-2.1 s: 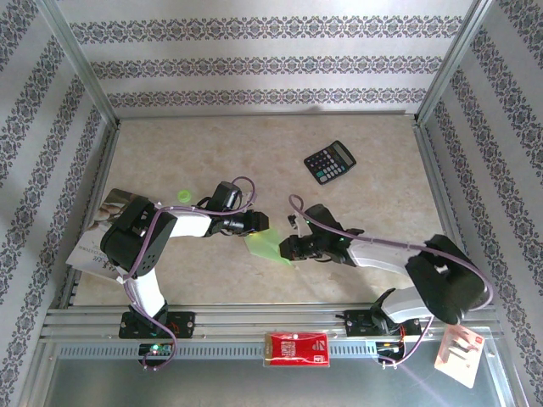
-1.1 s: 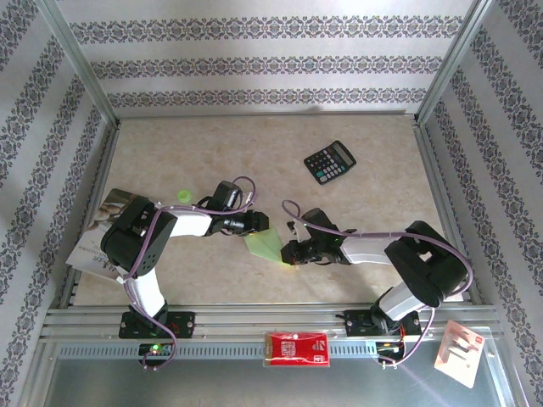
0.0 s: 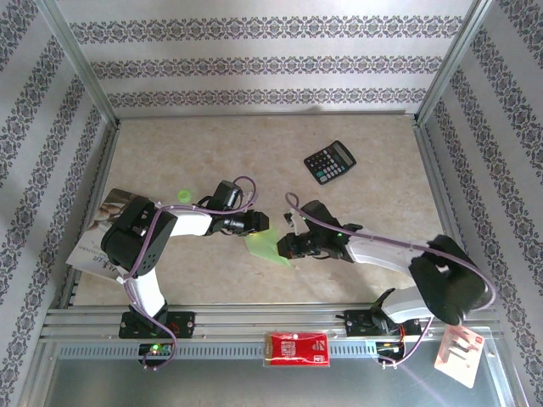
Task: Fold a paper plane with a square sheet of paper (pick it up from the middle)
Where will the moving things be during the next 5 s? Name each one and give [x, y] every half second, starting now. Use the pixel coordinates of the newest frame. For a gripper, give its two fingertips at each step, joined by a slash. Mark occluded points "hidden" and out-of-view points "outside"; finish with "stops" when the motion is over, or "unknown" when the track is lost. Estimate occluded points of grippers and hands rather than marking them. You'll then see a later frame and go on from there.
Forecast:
robot's left gripper: [263, 229]/[269, 227] [263, 229]/[269, 227] [263, 229]/[269, 227] [264, 226]/[271, 224] [264, 228]/[270, 226] [278, 249]/[279, 249] [279, 250]/[279, 250] [278, 247]/[278, 247] [273, 240]/[273, 240] [267, 232]/[267, 232] [262, 222]/[262, 222]

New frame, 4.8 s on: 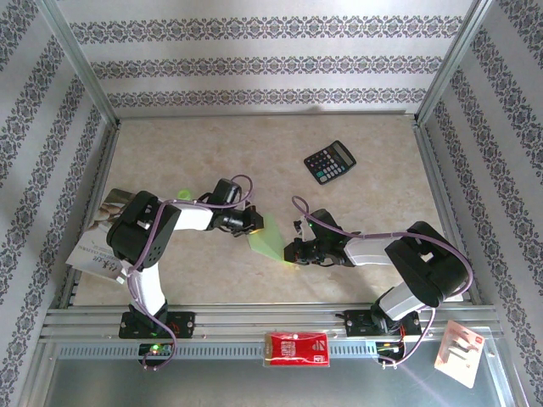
green folded paper: [267, 239] [268, 239] [269, 240] [270, 240] [270, 240] [271, 240] [271, 240] [271, 240] [271, 239] [266, 233] [265, 228]
robot's left gripper: [264, 227]/[264, 227] [250, 209]/[251, 209] [263, 224]/[263, 224] [266, 227]/[266, 227] [270, 225]/[273, 224] [274, 239]/[274, 239] [274, 239]/[274, 239] [274, 239]/[274, 239] [274, 238]/[274, 238] [266, 230]/[267, 230] [264, 226]/[264, 226]

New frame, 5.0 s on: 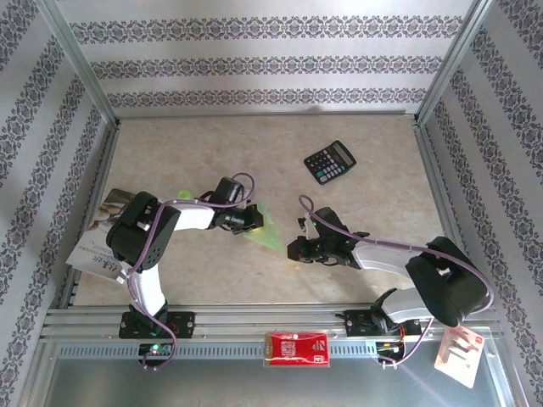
green folded paper: [265, 228] [270, 233] [271, 235] [269, 234] [277, 242] [277, 242] [277, 242] [278, 242] [290, 233] [310, 217] [299, 231]
robot's left gripper: [264, 226]/[264, 226] [271, 232]/[271, 232] [269, 232]/[270, 232] [259, 221]/[262, 220] [247, 212]/[252, 210] [249, 223]/[256, 220] [250, 226]/[256, 222] [251, 226]/[257, 222] [247, 219]/[253, 216] [229, 213]/[236, 209] [212, 213]/[220, 208]
robot's right gripper: [287, 255]/[287, 255] [277, 245]/[277, 245] [281, 248]/[281, 248] [281, 248]/[281, 248] [289, 256]/[291, 257] [287, 238]/[296, 239] [284, 239]/[290, 239] [282, 239]/[285, 240] [312, 213]/[312, 213] [312, 216]/[313, 216] [276, 234]/[282, 231]

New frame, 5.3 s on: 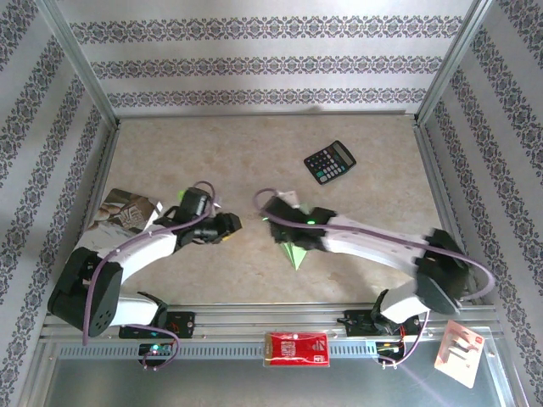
green folded paper: [292, 239] [288, 237] [285, 235] [277, 235] [276, 233] [277, 238] [277, 240] [277, 240] stops
robot's left gripper: [234, 231]/[241, 227] [274, 236]/[276, 236] [274, 235]/[275, 234] [254, 223]/[260, 220] [270, 232]/[271, 232] [269, 241]/[269, 241] [268, 244]/[268, 244] [268, 245]/[268, 244] [263, 239]/[271, 242] [267, 253]/[277, 262] [268, 249]/[279, 259]
robot's right gripper: [279, 226]/[287, 224] [298, 238]/[299, 238] [287, 241]/[288, 241] [278, 244]/[279, 244] [276, 242]/[277, 242] [296, 230]/[301, 231] [288, 244]/[295, 247] [290, 245]/[290, 245] [291, 241]/[291, 241] stops

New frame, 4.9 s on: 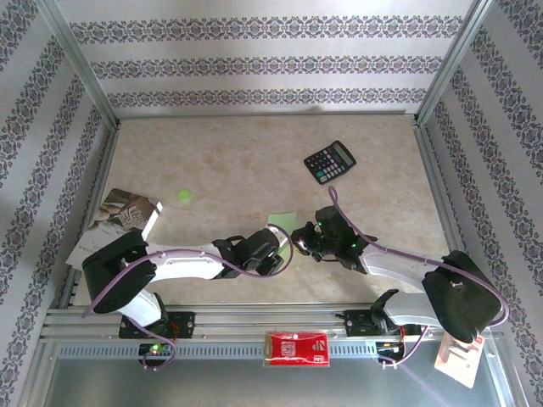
green folded paper: [279, 237] [280, 237] [282, 241] [283, 241] [283, 244] [283, 246] [283, 247] [283, 247] [282, 247] stops
robot's left gripper: [267, 249]/[278, 259] [271, 249]/[278, 256] [272, 250]/[276, 253] [275, 253]/[275, 253] [278, 255]/[278, 255] [280, 259]/[280, 259] [280, 259]/[280, 259] [279, 259]/[279, 259] stops
robot's right gripper: [289, 241]/[289, 241] [287, 240]/[288, 240] [287, 240]/[287, 240] [288, 239]/[288, 239] [300, 226]/[304, 231] [309, 228]/[314, 232] [309, 230]/[315, 233] [307, 232]/[313, 235] [303, 236]/[309, 239] [295, 238]/[300, 240] [282, 238]/[283, 238]

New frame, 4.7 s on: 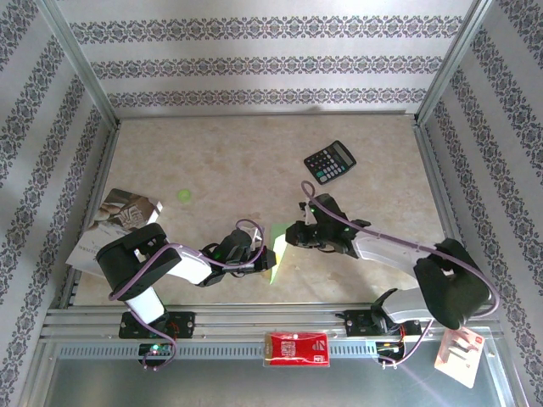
robot's left gripper: [277, 259]/[277, 259] [275, 259]/[275, 259] [274, 259]/[274, 259] [274, 259]/[274, 259] [274, 259]/[274, 259] [274, 259]/[274, 259] [274, 259]/[274, 259] [275, 259]/[275, 259] [273, 260]/[276, 259] [264, 258]/[267, 257] [273, 253]/[273, 253]
robot's right gripper: [286, 237]/[288, 238] [281, 239]/[281, 239] stops

